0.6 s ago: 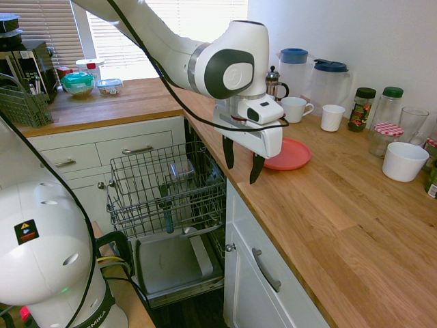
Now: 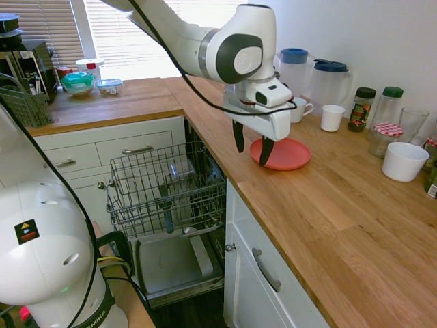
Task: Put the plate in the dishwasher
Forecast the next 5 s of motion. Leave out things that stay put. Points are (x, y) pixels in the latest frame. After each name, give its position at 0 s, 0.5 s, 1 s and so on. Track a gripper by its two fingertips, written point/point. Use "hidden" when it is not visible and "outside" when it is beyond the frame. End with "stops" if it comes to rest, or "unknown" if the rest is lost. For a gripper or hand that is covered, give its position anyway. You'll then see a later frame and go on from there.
red plate: (280, 153) (280, 153) (280, 153) (280, 153) (280, 153) (280, 153) (281, 152) (283, 148) (275, 124) (229, 106) (199, 119)
gripper: (267, 170)/(247, 157) (292, 157)/(275, 144) (306, 172)/(290, 157) (305, 181)/(290, 166) (309, 181)/(296, 166) (304, 178)/(298, 170) (302, 173)/(302, 172) (307, 164)/(306, 164) (303, 129)/(303, 129) (247, 90)/(247, 90) (210, 96)/(210, 96)

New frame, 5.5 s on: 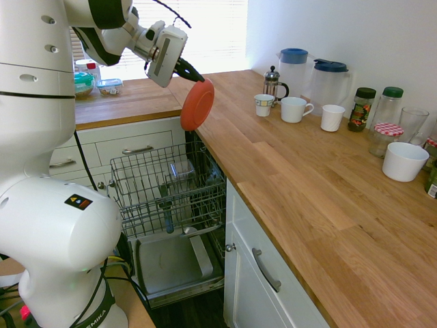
red plate: (197, 105) (181, 118) (164, 131) (148, 144) (150, 150) (151, 158) (151, 167) (152, 175) stops
gripper: (208, 82)/(208, 82) (169, 84)/(169, 84) (148, 103)/(148, 103) (146, 120)/(146, 120) (147, 125)/(147, 125) (148, 134)/(148, 134) (148, 149)/(148, 149) (148, 157)/(148, 157) (148, 158)/(148, 158) (149, 156)/(148, 162) (143, 149)/(139, 161)

